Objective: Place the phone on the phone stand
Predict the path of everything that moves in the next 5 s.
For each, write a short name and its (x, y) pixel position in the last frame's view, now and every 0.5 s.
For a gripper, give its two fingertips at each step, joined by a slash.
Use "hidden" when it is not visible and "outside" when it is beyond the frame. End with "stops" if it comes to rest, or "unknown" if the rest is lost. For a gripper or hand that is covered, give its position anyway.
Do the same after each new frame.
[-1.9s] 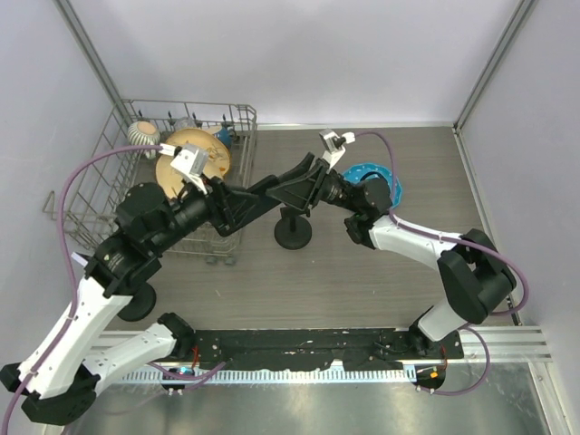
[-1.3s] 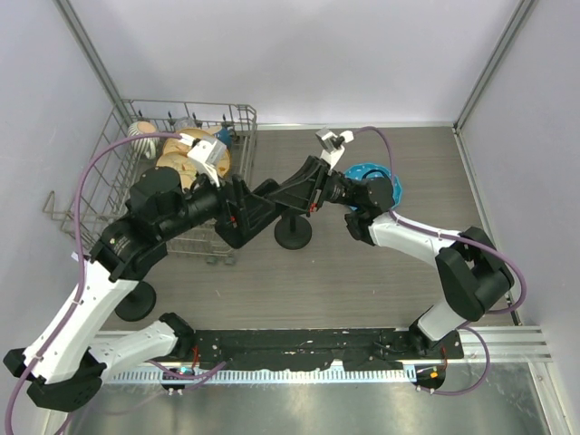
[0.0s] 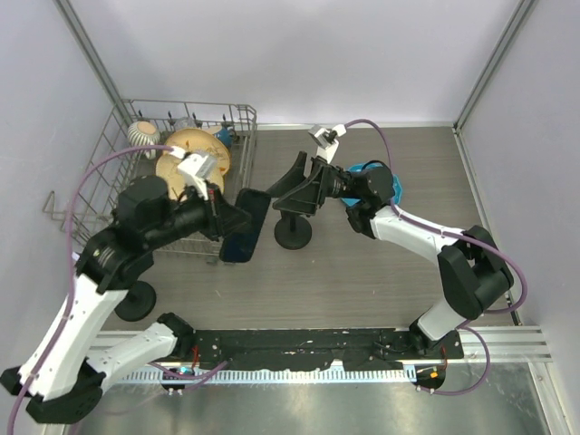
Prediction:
black phone: (245, 226) (236, 204) (247, 199) (252, 211) (259, 221) (260, 222) (257, 224) (248, 228) (239, 233) (245, 235) (251, 238)
robot's left gripper: (248, 213)/(250, 214) (232, 183)/(234, 184) (238, 181)/(249, 187) (232, 195)/(248, 203) (263, 201)/(270, 205) (260, 202)/(267, 208) (261, 199)/(264, 200) (207, 200)/(210, 201) (236, 210)/(239, 212) (247, 209)/(250, 210) (251, 217)/(254, 219)
robot's right gripper: (273, 206)/(265, 194) (240, 229)/(230, 216) (236, 225)/(234, 222) (249, 240)/(247, 237) (256, 250)/(253, 247) (257, 250)/(254, 247) (255, 249)/(250, 239) (274, 193)/(290, 180) (314, 216)/(326, 211) (309, 215)/(322, 209) (304, 217)/(312, 213)

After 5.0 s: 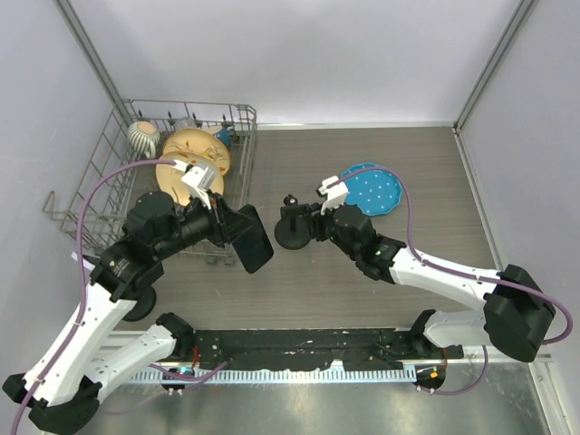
black phone: (251, 238) (264, 237) (284, 231) (306, 222) (312, 218) (309, 217) (308, 217) (305, 216) (298, 215) (299, 203) (292, 195)
black phone stand with round base: (293, 225) (291, 224) (288, 226) (288, 229) (288, 230) (287, 230) (286, 230) (285, 229) (286, 227) (291, 222) (284, 215)
robot's left gripper: (251, 217)/(254, 219) (263, 217)/(266, 219) (300, 217)/(301, 220) (318, 212)/(318, 215) (324, 206)/(324, 209) (319, 206)/(319, 210) (317, 204)/(317, 207) (317, 202)/(317, 206) (305, 204)/(306, 207) (303, 197)/(306, 200) (293, 178)/(296, 180)
robot's right gripper: (304, 216)/(312, 212) (305, 210)/(306, 209) (305, 204)/(306, 203) (303, 207)/(304, 206) (305, 208)/(306, 207) (304, 207)/(305, 206) (303, 207)/(304, 206) (302, 209)/(303, 208) (306, 208)/(307, 207) (314, 212)/(316, 211) (309, 207)/(312, 206)

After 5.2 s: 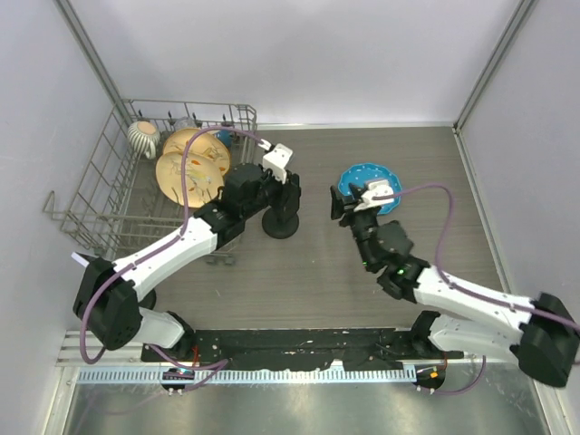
black phone: (289, 195) (285, 231) (278, 233) (270, 235) (240, 244) (194, 254) (179, 255) (183, 248) (187, 242) stops
black phone stand with round base: (281, 214) (281, 248) (274, 254) (267, 259) (240, 269) (198, 274) (183, 278) (186, 277) (189, 277) (188, 278) (190, 282)
robot's left gripper: (292, 184)/(296, 186) (289, 222)/(292, 225) (290, 224)/(292, 227) (276, 221)/(279, 223) (247, 239)/(251, 240) (181, 233)/(186, 232) (168, 235)/(172, 232) (176, 226)/(180, 222) (171, 236)/(175, 234) (165, 240)/(169, 237) (169, 246)/(173, 243)
robot's right gripper: (331, 187)/(348, 184) (297, 232)/(309, 213) (295, 242)/(302, 221) (299, 230)/(310, 211) (305, 221)/(319, 205) (304, 222)/(318, 206) (303, 223)/(317, 208) stops

